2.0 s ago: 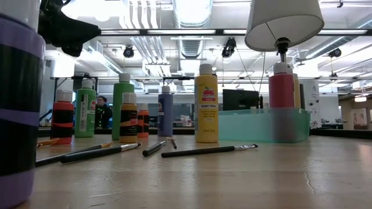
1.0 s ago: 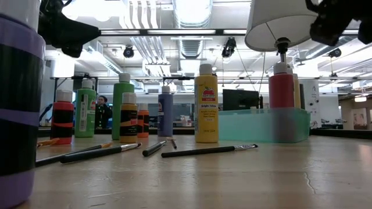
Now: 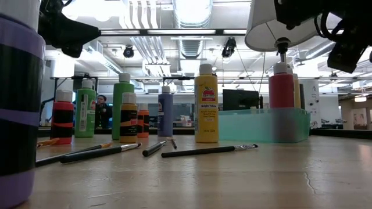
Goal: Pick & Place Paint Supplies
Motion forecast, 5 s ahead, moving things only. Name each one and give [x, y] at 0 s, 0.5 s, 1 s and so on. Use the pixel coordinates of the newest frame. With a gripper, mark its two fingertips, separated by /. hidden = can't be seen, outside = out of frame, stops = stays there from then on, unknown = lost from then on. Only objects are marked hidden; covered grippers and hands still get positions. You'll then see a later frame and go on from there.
small pink paint bottle with black tape: hidden hidden hidden hidden [330, 58] [238, 27] [220, 34] [222, 69] [229, 88] [255, 95] [265, 99]
robot's right gripper: outside outside outside outside [347, 21]/[345, 32] [253, 8]/[255, 15] [231, 24]/[234, 28] [230, 58]/[233, 61] [233, 76]/[236, 78] [265, 79]/[267, 80] [272, 84]/[274, 86]

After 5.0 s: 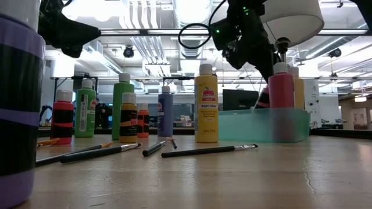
small pink paint bottle with black tape: [265, 99] [270, 110] [272, 115] [272, 116] [271, 117] [271, 117] [269, 118] stops
robot's right gripper: [272, 84]/[274, 86] [273, 96]/[274, 97] [273, 100]/[274, 101] [273, 100]/[274, 101] [274, 101]/[274, 102] [274, 101]/[274, 102] [274, 101]/[274, 102] [257, 92]/[259, 94] [237, 76]/[240, 79] [215, 8]/[215, 8] outside

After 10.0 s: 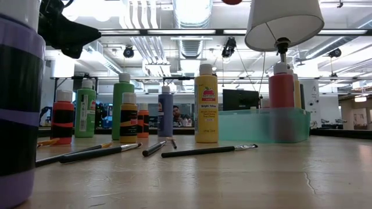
small red paint bottle with black tape: [231, 1] [239, 18] [226, 54] [222, 66] [231, 40] [269, 38] [315, 92] [369, 84] hidden hidden hidden
robot's right gripper: outside [232, 13]/[235, 18] [213, 47]/[216, 51] [214, 72]/[217, 74] [218, 17]/[221, 22] outside/[268, 7] [304, 68]/[297, 73] outside/[356, 58] outside outside outside

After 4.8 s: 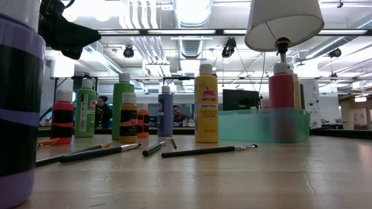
robot's right gripper: outside outside outside outside/[285, 15] [354, 48]/[328, 65] outside outside outside outside outside [336, 5]/[321, 18]

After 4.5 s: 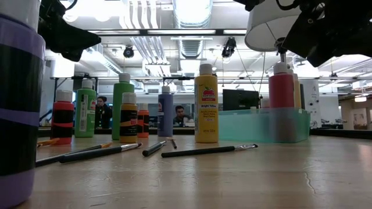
small red paint bottle with black tape: hidden hidden hidden [207, 60] [223, 72] [239, 86] [256, 101] [261, 113] [260, 115] stops
robot's right gripper: outside [336, 5]/[321, 18] outside [215, 51]/[219, 53] [221, 58]/[224, 61] [254, 69]/[257, 72] [266, 81]/[269, 83] [263, 95]/[265, 97] stops

